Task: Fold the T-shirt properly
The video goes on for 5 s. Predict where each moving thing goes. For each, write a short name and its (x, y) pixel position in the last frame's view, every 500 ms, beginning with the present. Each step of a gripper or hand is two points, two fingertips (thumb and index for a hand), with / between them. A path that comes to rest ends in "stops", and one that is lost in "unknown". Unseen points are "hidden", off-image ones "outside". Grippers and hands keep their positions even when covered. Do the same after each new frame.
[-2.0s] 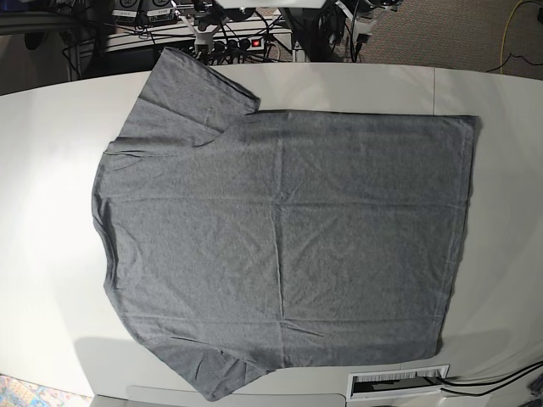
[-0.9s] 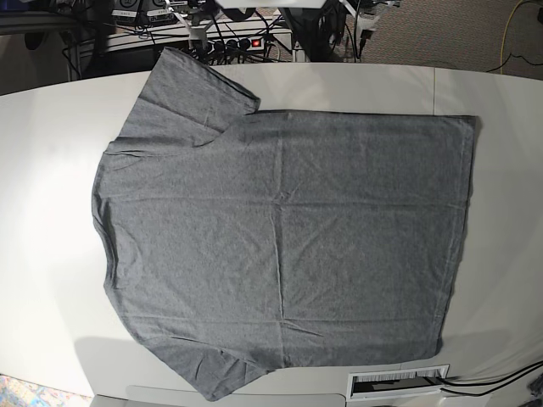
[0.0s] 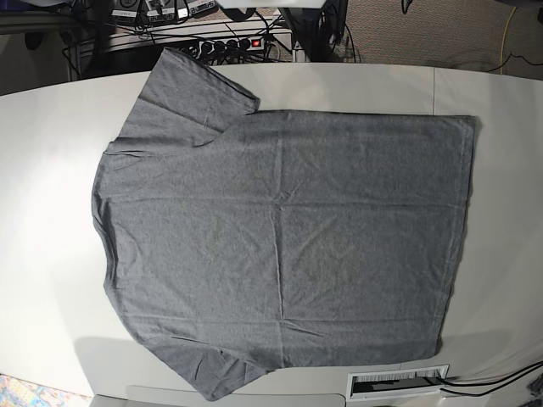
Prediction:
robot's left gripper: outside outside outside (444, 33)/(443, 33) (449, 86)/(448, 85) (433, 115)/(432, 114) (435, 119)/(432, 111) (450, 126)/(448, 117) (454, 120)/(452, 109) (461, 133)/(458, 122) (459, 142)/(455, 131)
robot's right gripper: outside outside (110, 9)/(110, 9) (115, 35)/(115, 36) (112, 67)/(112, 68) (120, 76)/(120, 77) (122, 77)/(119, 81) (122, 79)/(118, 84) stops

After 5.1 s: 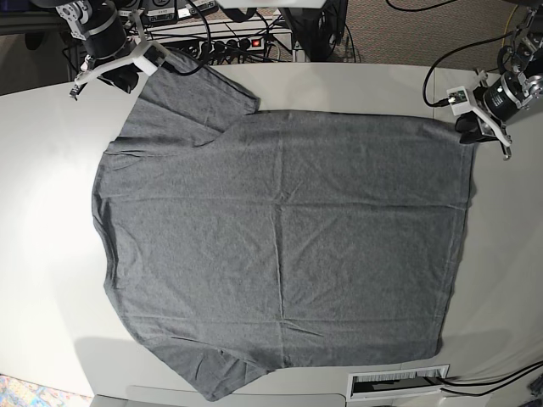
grey T-shirt: (273, 226) (274, 222) (276, 218) (276, 217) (276, 217) (276, 217) (276, 217) (277, 217) (278, 213) (284, 204) (284, 204)
robot's left gripper: (458, 141)/(456, 131) (449, 116)/(449, 115) (448, 104)/(448, 102) (443, 102)/(443, 100) (443, 102)/(442, 100) (442, 102)/(442, 100) (442, 102)/(442, 100) (441, 100)/(441, 98) (440, 85)/(440, 83) (448, 65)/(448, 63) (447, 70)/(447, 68)
robot's right gripper: (119, 83)/(116, 87) (126, 70)/(119, 79) (145, 49)/(139, 60) (162, 49)/(150, 66) (154, 70)/(140, 88) (154, 75)/(140, 93) (152, 82)/(151, 84) (143, 82)/(143, 83) (147, 66)/(146, 67) (132, 49)/(131, 49) (139, 76)/(126, 93)

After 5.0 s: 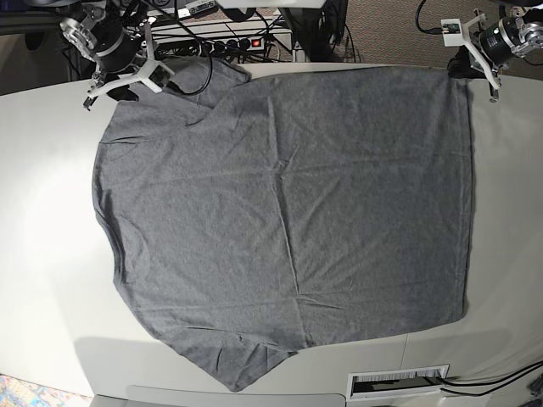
grey T-shirt: (284, 204) (284, 204) (278, 197) (280, 181) (288, 174) (291, 178) (294, 185) (297, 192) (301, 205) stops
robot's left gripper: (447, 70)/(447, 68) (446, 72)/(446, 70) (446, 69)/(446, 67) (454, 45)/(454, 43) (461, 73)/(460, 72) (458, 82)/(458, 81) (470, 87)/(470, 85) (487, 118)/(487, 117) (491, 159)/(490, 157) (489, 182)/(488, 181) (488, 180)/(487, 179)
robot's right gripper: (139, 76)/(126, 93) (134, 86)/(133, 87) (136, 57)/(135, 58) (124, 50)/(124, 51) (117, 76)/(116, 77) (105, 104)/(104, 105) (113, 118)/(112, 119) (113, 121)/(112, 122) (108, 144)/(107, 145) (112, 184)/(111, 185) (133, 195)/(132, 196)

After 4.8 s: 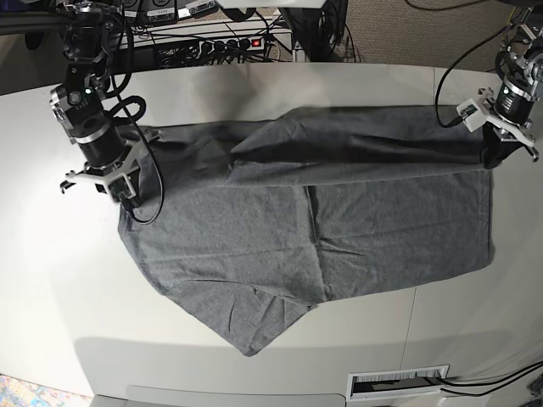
grey T-shirt: (301, 208) (301, 208) (301, 208) (301, 209) (301, 209) (296, 200) (293, 192) (291, 184) stops
robot's left gripper: (486, 171)/(485, 170) (486, 183)/(484, 182) (486, 178)/(484, 176) (463, 155)/(461, 153) (450, 151)/(450, 150) (450, 132)/(450, 132) (450, 112)/(450, 111) (461, 109)/(461, 108) (454, 148)/(454, 147) (496, 227)/(496, 226) (498, 257)/(485, 251)
robot's right gripper: (132, 196)/(131, 197) (130, 212)/(129, 212) (123, 215)/(121, 217) (123, 207)/(122, 208) (146, 181)/(145, 181) (126, 168)/(126, 168) (121, 157)/(121, 158) (123, 140)/(123, 140) (109, 151)/(109, 151) (112, 161)/(112, 162) (113, 164)/(112, 165)

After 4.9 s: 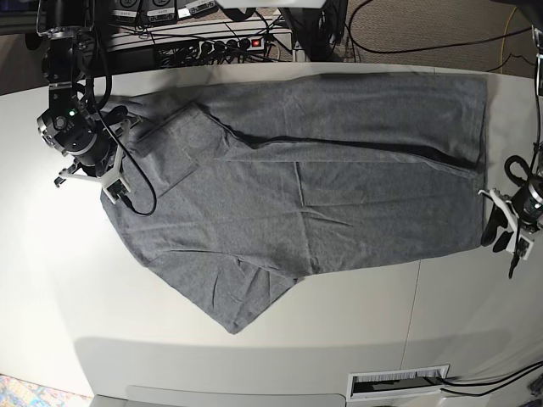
human hand: outside outside (4, 213)/(3, 149) (4, 208)/(3, 145) (2, 192)/(3, 136) outside outside outside outside outside outside
robot's left gripper: (496, 253)/(486, 247) (491, 256)/(479, 252) (479, 251)/(466, 247) (486, 253)/(473, 249) (466, 243)/(464, 242) (460, 252)/(459, 251) (459, 246)/(458, 245) (455, 225)/(453, 225) (464, 209)/(463, 208) (462, 211)/(461, 210) (468, 217)/(467, 216)
robot's right gripper: (113, 164)/(112, 165) (113, 165)/(112, 165) (112, 164)/(112, 164) (112, 163)/(112, 164) (111, 163)/(111, 163) (109, 183)/(108, 183) (105, 247)/(104, 247) (134, 285)/(124, 291) (134, 270)/(125, 276) (133, 250)/(124, 255) (127, 246)/(127, 247)

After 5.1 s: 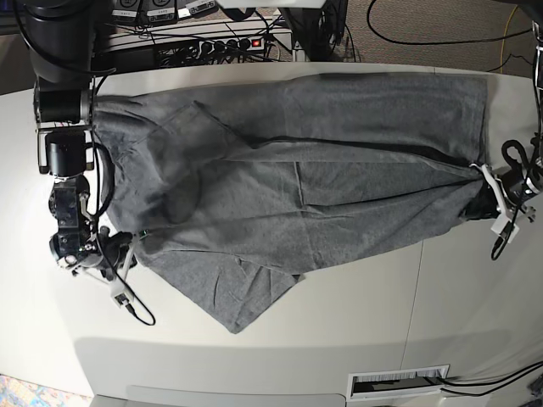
grey T-shirt: (285, 176) (285, 175) (285, 175) (285, 175) (282, 173) (275, 168) (265, 161) (260, 146) (257, 137) (256, 134) (252, 133)
robot's left gripper: (471, 220)/(470, 219) (473, 226)/(472, 225) (470, 215)/(469, 214) (470, 213)/(469, 212) (470, 213)/(469, 212) (470, 210)/(469, 209) (469, 194)/(468, 193) (473, 179)/(472, 178) (478, 173)/(477, 172) (466, 131)/(465, 129) (467, 136)/(457, 123)
robot's right gripper: (128, 255)/(128, 255) (107, 250)/(107, 250) (139, 256)/(126, 265) (136, 241)/(122, 247) (125, 234)/(124, 234) (101, 244)/(100, 244) (92, 232)/(91, 233) (75, 201)/(74, 202) (66, 174)/(65, 175) (66, 172)/(65, 172) (64, 170)/(63, 171)

